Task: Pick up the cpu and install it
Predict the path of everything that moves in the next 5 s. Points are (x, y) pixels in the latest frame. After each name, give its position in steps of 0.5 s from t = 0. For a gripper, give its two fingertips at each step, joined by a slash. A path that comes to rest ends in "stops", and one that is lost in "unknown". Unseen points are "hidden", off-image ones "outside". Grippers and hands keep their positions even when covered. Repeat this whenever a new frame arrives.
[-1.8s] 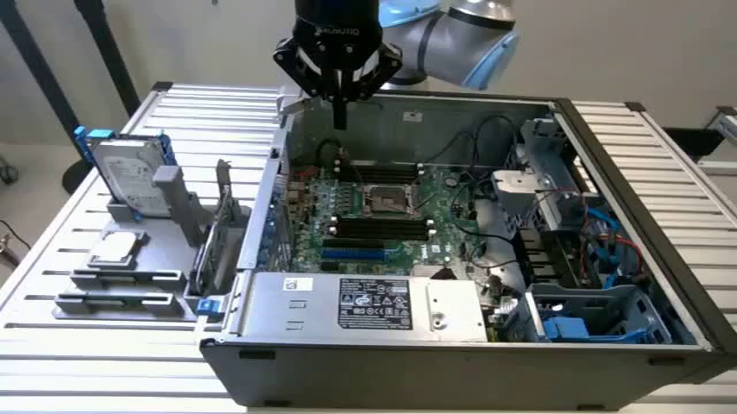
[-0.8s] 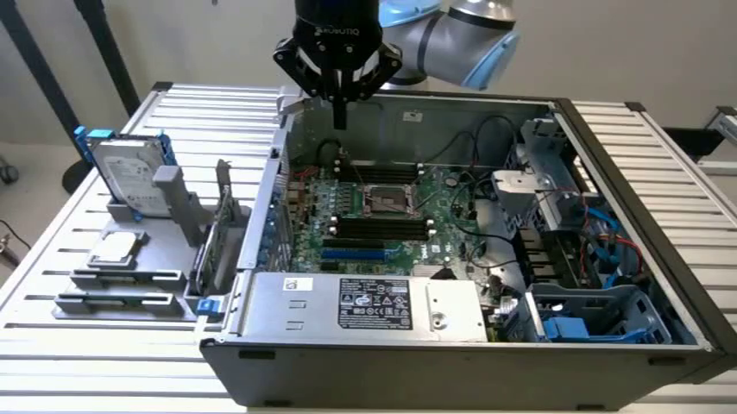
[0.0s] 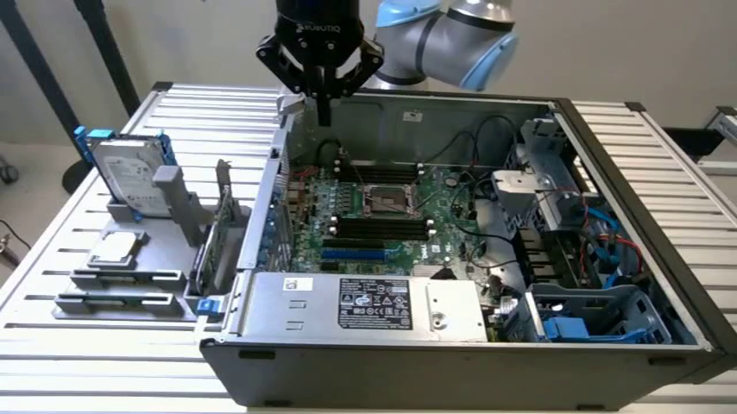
gripper: (326, 127)/(326, 127) (307, 125)/(307, 125) (289, 125)/(289, 125) (271, 125)/(271, 125) (253, 126)/(252, 126) (234, 127)/(234, 127) (216, 128)/(215, 128) (197, 130)/(197, 129) (179, 131)/(178, 131) (161, 132)/(160, 132) (143, 133)/(142, 133)

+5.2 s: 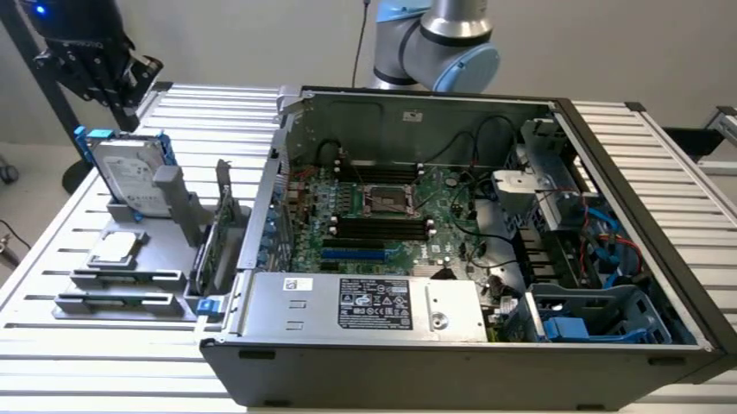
gripper: (135, 133)/(134, 133) (114, 133)/(114, 133) (98, 133)/(98, 133) (91, 135)/(90, 135) stops

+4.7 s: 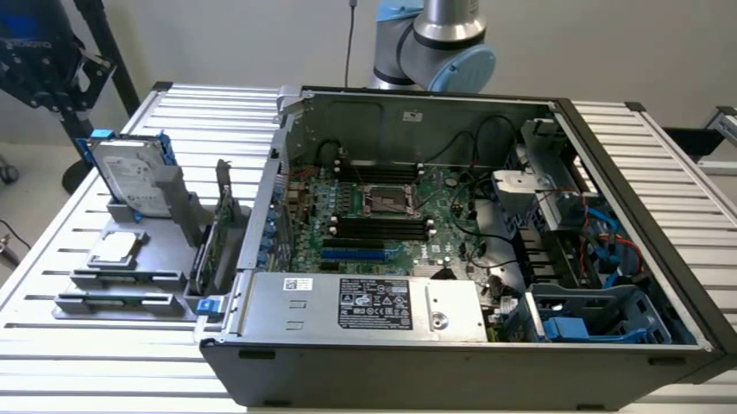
gripper: (89, 140)/(89, 140) (90, 140)/(89, 140) (95, 140)/(84, 140) (102, 140)/(72, 141) (109, 142)/(61, 142) (113, 148)/(62, 146) (112, 156)/(62, 154) (108, 167)/(58, 164) (106, 176)/(56, 173) (104, 185)/(55, 182) (104, 195)/(54, 193)

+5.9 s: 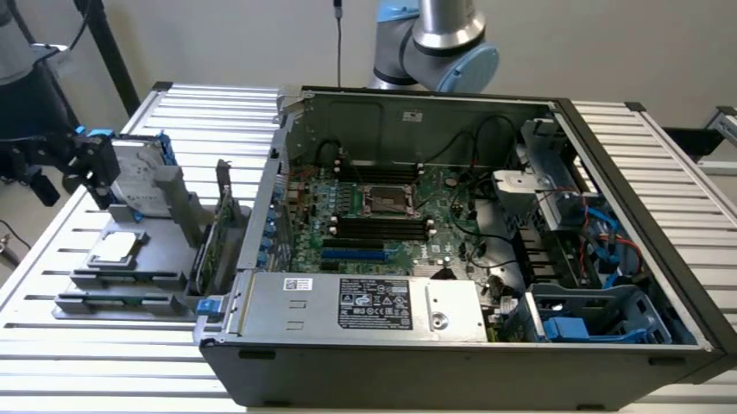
gripper: (108, 209)/(60, 207) (113, 214)/(65, 212) (116, 220)/(69, 217) (119, 225)/(72, 222) (122, 229)/(76, 227) (126, 234)/(80, 232) (130, 239)/(85, 236) (133, 243)/(88, 240) (135, 247)/(92, 244) stops

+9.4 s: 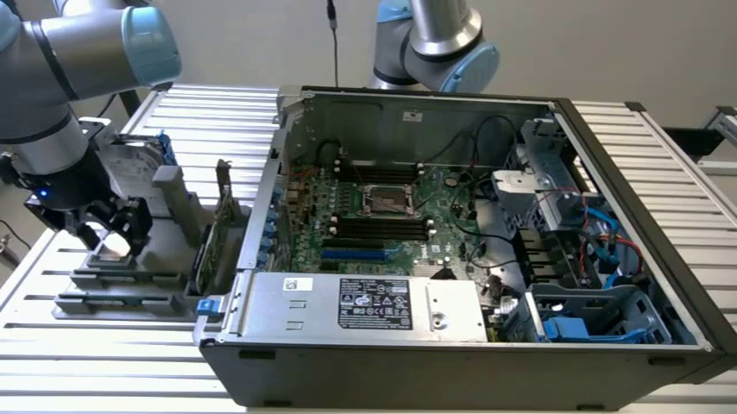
silver square CPU: (116, 246) (116, 246) (116, 246) (116, 246) (116, 246) (112, 237) (107, 228) (102, 219) (97, 211) (94, 200) (93, 193)
gripper: (141, 253)/(99, 250) (141, 253)/(99, 250) (138, 253)/(103, 251) (136, 254)/(105, 252) (136, 253)/(105, 251) (134, 250)/(102, 248) (130, 243)/(97, 241) (123, 233)/(90, 231) (117, 223)/(82, 221) (115, 211)/(80, 209) (118, 199)/(80, 197)

